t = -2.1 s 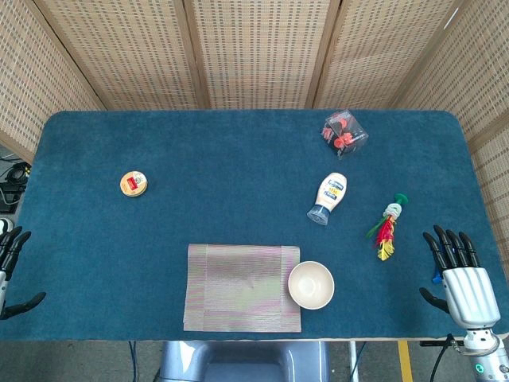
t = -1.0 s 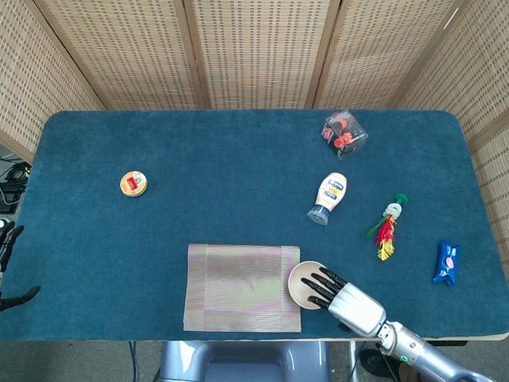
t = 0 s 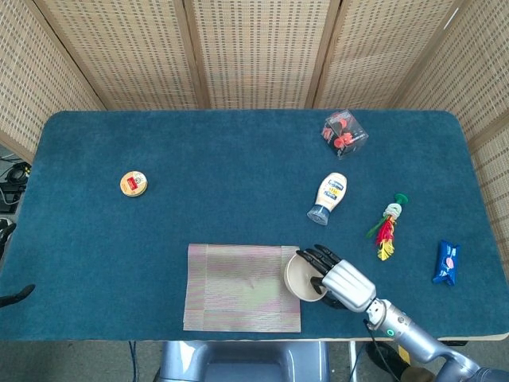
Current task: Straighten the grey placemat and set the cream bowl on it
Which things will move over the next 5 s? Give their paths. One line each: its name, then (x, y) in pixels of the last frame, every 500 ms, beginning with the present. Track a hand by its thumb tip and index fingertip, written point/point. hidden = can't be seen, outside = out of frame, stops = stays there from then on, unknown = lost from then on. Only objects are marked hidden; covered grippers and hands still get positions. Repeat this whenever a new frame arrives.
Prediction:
cream bowl: (308, 277) (367, 213) (413, 186) (437, 213) (426, 232) stops
left robot hand: (34, 286)/(15, 224) (33, 287)/(13, 226) (36, 285)/(18, 224) (40, 286)/(24, 225) (39, 287)/(22, 226) (66, 288)/(59, 228) (148, 305)/(173, 254) (192, 318)/(219, 291) (194, 321)/(222, 297) (199, 318)/(224, 295) (202, 318)/(227, 295)
right robot hand: (321, 298)/(297, 251) (376, 242)/(366, 186) (414, 212)/(420, 164) (438, 236)/(445, 192) (433, 250)/(419, 213) (429, 256)/(427, 197) (423, 272)/(425, 217) (424, 276)/(425, 221) stops

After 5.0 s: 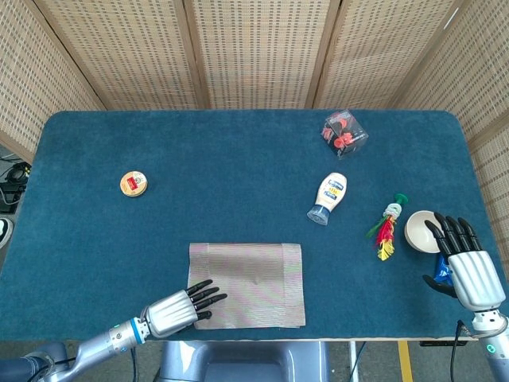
grey woven placemat: (246, 286) (246, 285) (250, 282) (249, 281) (246, 259) (224, 234) (220, 231) stops
left robot hand: (202, 318)/(227, 295) (203, 317)/(226, 295) (209, 308)/(230, 285) (219, 273)/(237, 234) (192, 207)/(195, 165) (152, 181)/(144, 140) (130, 187)/(122, 131) (69, 233)/(50, 173) (57, 262)/(37, 201) stops
right robot hand: (423, 276)/(425, 221) (423, 277)/(425, 221) (423, 277)/(426, 221) (424, 277)/(427, 221) (425, 276)/(427, 221) (421, 276)/(423, 221) (416, 279)/(412, 226) (373, 280)/(349, 234) (324, 285)/(293, 249) (303, 284)/(269, 253) (290, 276)/(258, 247)

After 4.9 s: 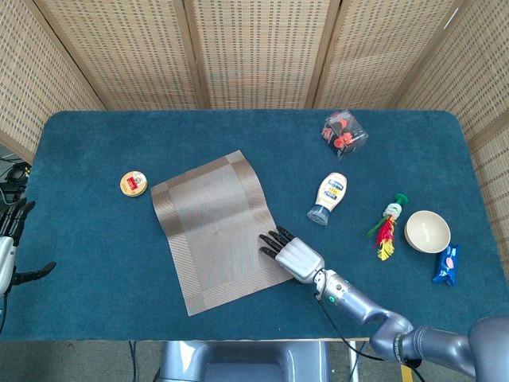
grey woven placemat: (220, 231) (220, 231) (221, 244) (254, 271) (276, 265) (276, 261) (282, 248) (293, 241) stops
left robot hand: (56, 263)/(35, 201) (57, 263)/(37, 202) (59, 265)/(41, 204) (63, 267)/(47, 207) (66, 267)/(53, 207) (67, 267)/(54, 207) (68, 267)/(56, 207) (78, 266)/(73, 207) (119, 254)/(132, 201) (181, 249)/(211, 203) (205, 248)/(237, 207)
right robot hand: (293, 277)/(260, 249) (278, 271)/(249, 240) (269, 286)/(243, 255) (308, 298)/(277, 275) (318, 261)/(286, 246) (307, 248)/(275, 237) (325, 227)/(291, 210) (381, 216)/(352, 182) (401, 245)/(394, 194) (416, 268)/(423, 211) (417, 266)/(424, 210)

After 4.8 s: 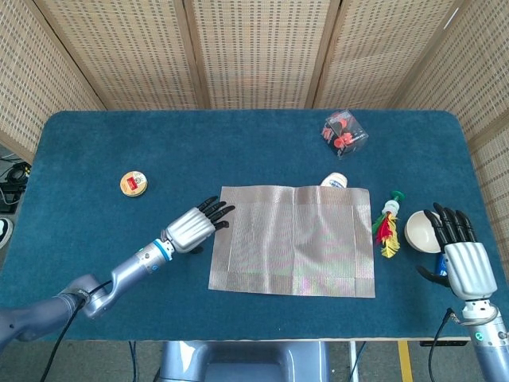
grey woven placemat: (293, 241) (293, 241) (294, 242) (297, 242) (301, 241) (304, 243) (302, 246) (285, 249) (249, 253) (224, 257) (214, 258)
left robot hand: (202, 249)/(235, 207) (208, 246)/(239, 206) (215, 242)/(243, 205) (224, 238)/(249, 204) (236, 236)/(254, 209) (239, 237)/(256, 212) (237, 239)/(255, 212) (217, 240)/(236, 210) (177, 245)/(195, 214) (152, 252)/(170, 220) (137, 254)/(156, 216)
right robot hand: (418, 267)/(424, 210) (416, 265)/(423, 209) (417, 265)/(424, 209) (418, 264)/(425, 208) (418, 264)/(426, 208) (417, 265)/(426, 209) (415, 265)/(425, 210) (413, 268)/(422, 212) (409, 272)/(417, 215) (406, 274)/(413, 218) (406, 275)/(413, 219)

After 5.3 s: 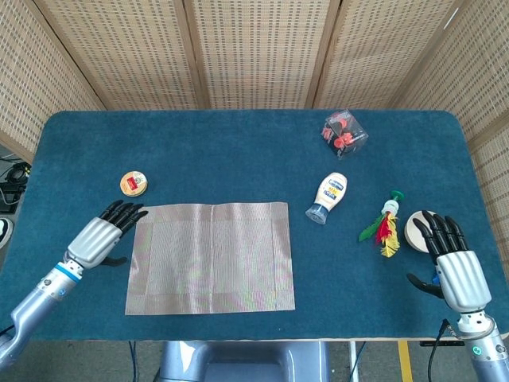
cream bowl: (427, 232) (427, 232) (427, 232) (426, 230) (420, 223) (385, 216) (293, 230) (234, 256) (224, 269) stops
left robot hand: (126, 259)/(148, 212) (97, 259)/(97, 201) (75, 261)/(65, 202) (69, 256)/(58, 197) (67, 257)/(56, 196) (66, 256)/(56, 196) (69, 255)/(60, 195) (69, 253)/(60, 193) (71, 253)/(64, 194) (72, 257)/(63, 198) (63, 270)/(50, 211)
right robot hand: (407, 275)/(414, 219) (418, 270)/(422, 216) (430, 258)/(443, 203) (427, 255)/(438, 208) (415, 247)/(426, 203) (383, 240)/(387, 191) (306, 251)/(282, 206) (249, 271)/(220, 236) (248, 275)/(210, 240) (300, 250)/(271, 217) (404, 250)/(396, 196)

